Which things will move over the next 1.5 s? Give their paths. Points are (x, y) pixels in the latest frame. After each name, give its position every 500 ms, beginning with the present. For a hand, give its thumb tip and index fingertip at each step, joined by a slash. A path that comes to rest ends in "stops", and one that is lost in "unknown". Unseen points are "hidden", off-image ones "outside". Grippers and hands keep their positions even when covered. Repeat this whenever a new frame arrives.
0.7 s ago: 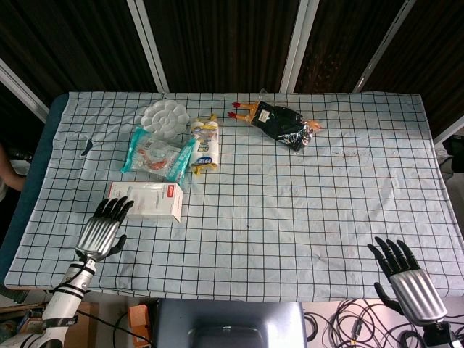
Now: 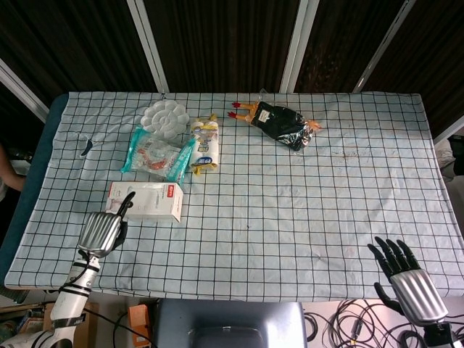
left robot hand: (125, 223)/(134, 193) (123, 228)/(132, 202) (124, 231)/(133, 200) (83, 277)/(83, 242)

